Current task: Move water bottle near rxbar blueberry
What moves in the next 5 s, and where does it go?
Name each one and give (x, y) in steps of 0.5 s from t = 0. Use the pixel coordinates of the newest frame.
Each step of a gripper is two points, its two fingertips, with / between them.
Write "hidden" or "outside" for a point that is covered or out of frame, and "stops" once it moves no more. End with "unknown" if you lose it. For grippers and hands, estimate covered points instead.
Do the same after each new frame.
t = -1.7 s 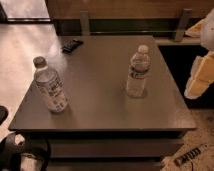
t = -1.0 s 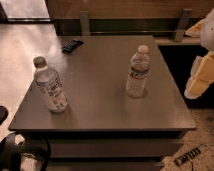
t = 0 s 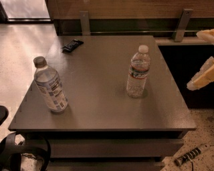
clear water bottle with white cap: (138, 73) (138, 73) (138, 73) (138, 73) (138, 73) (138, 73) (138, 71) (138, 69) (137, 67) (140, 60) (142, 52)
robot gripper: (189, 87)/(198, 34) (179, 84)/(187, 36) (167, 80)/(175, 36) (153, 78)/(163, 39) (142, 77)/(153, 43) (138, 80)/(150, 48) (135, 77)/(147, 54) (134, 73)/(144, 58) (133, 70)/(141, 59) (136, 63)/(144, 52) (138, 56)/(147, 45)

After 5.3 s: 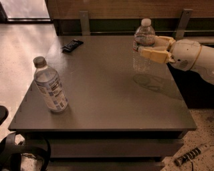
clear water bottle with white cap: (144, 47) (141, 25) (130, 9) (111, 11) (99, 14) (93, 19) (89, 25) (87, 29) (86, 31) stops
robot gripper: (140, 51)/(148, 40) (137, 28)/(146, 18) (126, 12)/(134, 2) (107, 10)/(114, 3) (96, 14)/(102, 7) (89, 19)/(96, 12) (86, 26)/(92, 18) (84, 31)/(90, 22) (82, 33)/(88, 25) stops

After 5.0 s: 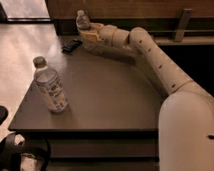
clear water bottle with white cap: (85, 32) (85, 32) (85, 32) (90, 32) (94, 32) (93, 31) (92, 30) (90, 30) (89, 30) stops
robot gripper: (82, 34)/(88, 26) (82, 34)/(88, 26) (82, 34)/(88, 26) (87, 32)/(93, 26) (90, 31)/(97, 26) (89, 31)/(96, 26) (88, 29)/(94, 24) (86, 29)/(93, 24) (85, 31)/(91, 24) stops

